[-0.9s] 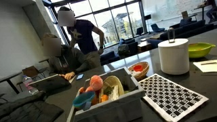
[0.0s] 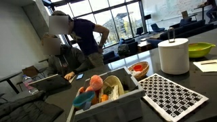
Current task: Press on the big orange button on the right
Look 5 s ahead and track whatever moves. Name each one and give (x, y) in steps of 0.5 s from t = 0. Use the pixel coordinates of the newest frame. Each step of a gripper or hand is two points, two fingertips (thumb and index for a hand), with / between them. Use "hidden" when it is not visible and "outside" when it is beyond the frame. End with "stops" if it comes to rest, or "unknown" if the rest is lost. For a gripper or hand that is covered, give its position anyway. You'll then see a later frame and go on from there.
black robot gripper: outside outside (204, 55)/(198, 48) (210, 54)/(204, 47) (216, 52)/(211, 46) outside outside outside outside outside outside
human hand on the right: (98, 50)/(100, 54) (100, 51)/(102, 54) (101, 50)/(103, 54) (101, 50)/(103, 53) (101, 50)/(103, 53) (102, 48)/(104, 51) (103, 47)/(105, 50) (104, 46)/(106, 49) (103, 46)/(105, 50) (101, 47)/(103, 50) (99, 48)/(101, 51)

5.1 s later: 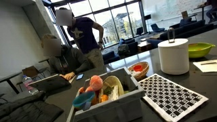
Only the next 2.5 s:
human hand on the right: (99, 48)/(101, 51) (100, 48)/(101, 52) (103, 47)/(105, 51) (105, 47)/(106, 50) (105, 50)/(107, 53) (105, 51)/(107, 53)

